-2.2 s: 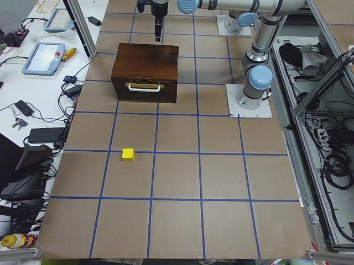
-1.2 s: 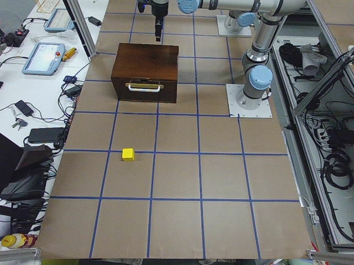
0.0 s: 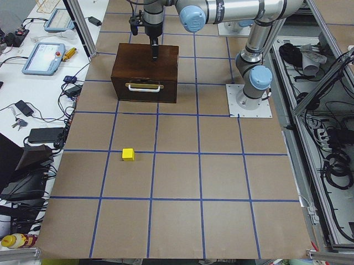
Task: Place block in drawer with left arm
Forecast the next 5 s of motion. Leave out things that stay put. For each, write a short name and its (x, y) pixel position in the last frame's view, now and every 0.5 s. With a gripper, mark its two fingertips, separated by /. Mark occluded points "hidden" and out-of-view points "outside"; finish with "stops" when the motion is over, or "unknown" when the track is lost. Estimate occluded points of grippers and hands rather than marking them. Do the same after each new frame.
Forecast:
robot's left gripper: (155, 60)/(153, 48) (157, 88)/(154, 74) (149, 115)/(150, 100) (146, 112)/(148, 96) (145, 107)/(147, 91) (144, 103)/(146, 88) (144, 104)/(146, 88) (145, 106)/(147, 90) (144, 107)/(146, 92) (144, 112)/(145, 97) (145, 119)/(146, 103)

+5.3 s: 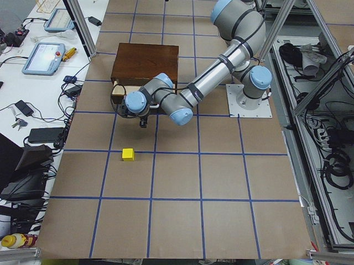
robot's left gripper: (146, 122)/(147, 106) (147, 127)/(148, 111) (147, 125)/(148, 109) (155, 112)/(156, 95) (166, 93)/(167, 76) (165, 68)/(164, 53) (162, 48)/(163, 36) (161, 45)/(163, 34) (161, 43)/(163, 33) (160, 50)/(162, 39) (158, 81)/(165, 68)

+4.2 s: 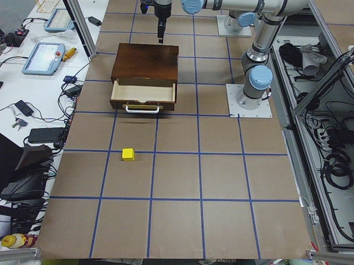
robot's left gripper: (161, 43)/(163, 33) (159, 58)/(163, 46) (157, 91)/(165, 78) (147, 123)/(160, 112) (135, 142)/(151, 134) (126, 151)/(143, 147) (124, 152)/(142, 150) (122, 154)/(139, 152) stops

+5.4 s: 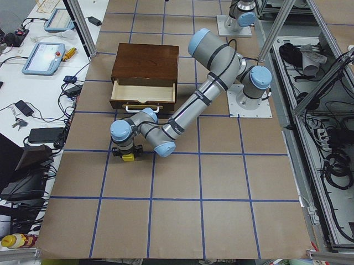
yellow block: (128, 155) (128, 155) (128, 155) (128, 155) (130, 143) (132, 130) (134, 118) (137, 107) (141, 95) stops
robot's left gripper: (123, 156)/(138, 154) (125, 156)/(135, 155) (125, 156)/(134, 155) (125, 156)/(134, 155) (124, 155)/(134, 155) (123, 140)/(134, 140) (132, 112)/(143, 111) (133, 87)/(144, 87) (138, 92)/(147, 92) (136, 89)/(151, 89) (144, 67)/(162, 63)

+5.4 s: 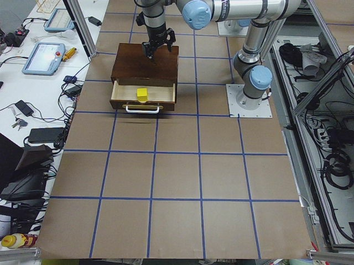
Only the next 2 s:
robot's left gripper: (154, 61)/(169, 51) (157, 53)/(163, 41) (159, 46)/(162, 35) (160, 45)/(162, 35) (160, 43)/(162, 32)

